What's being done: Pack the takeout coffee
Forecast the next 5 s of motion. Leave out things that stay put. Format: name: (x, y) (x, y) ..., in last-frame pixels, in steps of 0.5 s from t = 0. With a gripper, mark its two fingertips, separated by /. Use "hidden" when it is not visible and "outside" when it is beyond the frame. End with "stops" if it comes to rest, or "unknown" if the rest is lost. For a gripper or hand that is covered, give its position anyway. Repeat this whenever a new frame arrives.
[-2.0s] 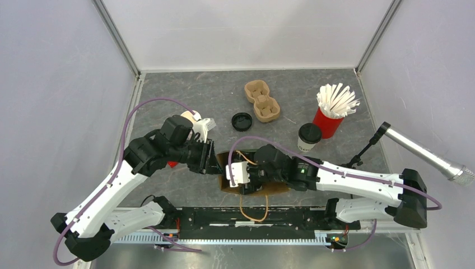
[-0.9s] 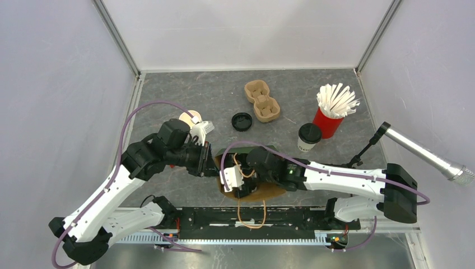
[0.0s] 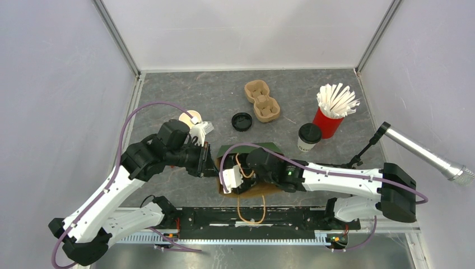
green paper bag: (250, 170) (249, 160) (249, 163) (250, 167) (251, 169) (253, 169) (255, 170) (255, 169) (253, 169) stops
robot's left gripper: (219, 174)/(220, 175) (218, 164)/(218, 164) (221, 173)/(221, 173) (224, 175)/(224, 175) (216, 170)/(223, 173) (214, 171)/(225, 173) (216, 170)/(226, 171) (212, 169)/(225, 170) (205, 174)/(221, 175) stops
robot's right gripper: (237, 175)/(234, 155) (235, 169)/(234, 148) (249, 173)/(249, 152) (246, 171)/(246, 151) (243, 175)/(241, 155) (240, 175)/(239, 155) (240, 177)/(237, 158) (242, 179)/(238, 160) (237, 176)/(235, 156) stops

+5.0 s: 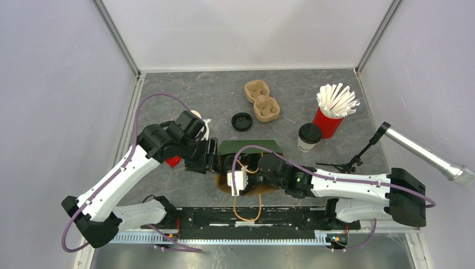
robot's left gripper: (207, 172)/(220, 172) (219, 169)/(219, 169) (223, 172)/(223, 172) (224, 172)/(224, 172) stops
robot's right gripper: (237, 174)/(236, 155) (240, 176)/(238, 157) (243, 175)/(240, 157) (243, 172)/(239, 155) (246, 169)/(245, 152) (246, 170)/(244, 152) (246, 167)/(245, 149) (240, 169)/(239, 151) (244, 172)/(241, 154) (246, 168)/(243, 150) (246, 168)/(242, 151)

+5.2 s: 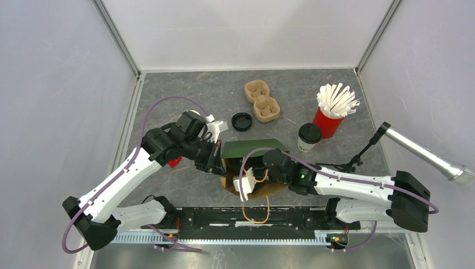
green paper bag: (255, 168) (255, 168) (255, 168) (255, 167) (255, 166) (255, 166) (255, 166) (254, 161) (252, 156) (250, 152) (249, 150)
coffee cup with black lid: (240, 159) (239, 159) (238, 159) (238, 159) (238, 159) (238, 159) (237, 159) (235, 159) (232, 159) (231, 158) (229, 157)
robot's left gripper: (226, 175)/(226, 175) (226, 175)/(226, 175) (226, 175)/(226, 175) (226, 174)/(226, 174) (227, 174)/(227, 174) (226, 174)/(226, 174) (227, 173)/(227, 173) (226, 173)/(226, 173) (226, 172)/(226, 172) (223, 167)/(223, 167) (220, 163)/(220, 163)
robot's right gripper: (246, 169)/(241, 152) (245, 168)/(239, 151) (244, 167)/(238, 151) (242, 166)/(237, 150) (243, 166)/(238, 148) (244, 168)/(238, 148) (245, 168)/(239, 148) (245, 165)/(240, 145) (241, 159)/(239, 139) (236, 156)/(238, 136) (227, 155)/(229, 135)

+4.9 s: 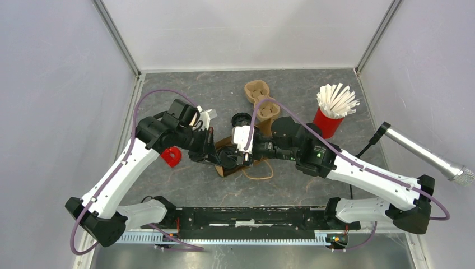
robot's right gripper: (228, 155)/(231, 135) (226, 157)/(228, 137) (231, 152)/(237, 135) (238, 133)/(249, 116) (277, 105)/(296, 97) (294, 130)/(317, 123) (302, 133)/(324, 129) (301, 133)/(323, 130) stops

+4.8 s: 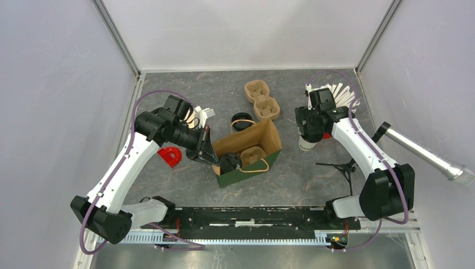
white cup with black lid: (309, 137) (309, 137) (309, 137) (309, 137) (309, 137) (309, 137) (302, 121) (288, 119) (274, 122) (259, 127) (252, 132)
robot's left gripper: (219, 164)/(219, 164) (219, 164)/(219, 164) (219, 164)/(219, 164) (219, 164)/(219, 164) (219, 164)/(219, 164) (219, 164)/(219, 164) (219, 164)/(219, 164) (218, 157)/(218, 157) (216, 153)/(218, 153) (207, 150)/(216, 150) (213, 139)/(218, 139)
robot's right gripper: (301, 131)/(322, 129) (302, 127)/(323, 125) (301, 130)/(321, 127) (302, 131)/(321, 128) (303, 132)/(323, 128) (302, 133)/(322, 130) (300, 125)/(318, 121) (298, 94)/(317, 81) (286, 122)/(299, 104) (267, 132)/(277, 114) (257, 138)/(266, 118)

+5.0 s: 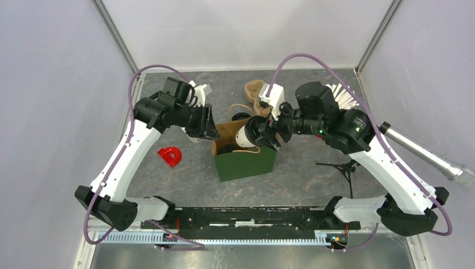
green paper bag: (244, 149) (247, 148) (248, 151) (249, 157) (249, 164) (254, 164) (255, 161) (253, 158) stops
white cup with black lid: (252, 133) (243, 139) (239, 147) hidden hidden (256, 161) (256, 162) (256, 163) (256, 163) (256, 161) (258, 159)
robot's left gripper: (214, 138)/(219, 138) (213, 127)/(223, 127) (207, 148)/(217, 147) (209, 165)/(216, 164) (213, 168)/(219, 167) (224, 174)/(224, 174) (225, 164)/(225, 164) (219, 167)/(225, 170) (215, 168)/(225, 172) (217, 169)/(224, 172) (223, 170)/(223, 170)
robot's right gripper: (257, 139)/(265, 119) (246, 147)/(253, 126) (242, 159)/(247, 136) (236, 175)/(239, 151) (237, 185)/(240, 161) (250, 179)/(254, 155) (260, 178)/(262, 156) (256, 180)/(257, 158) (254, 178)/(254, 156) (256, 173)/(256, 152) (264, 171)/(262, 150)

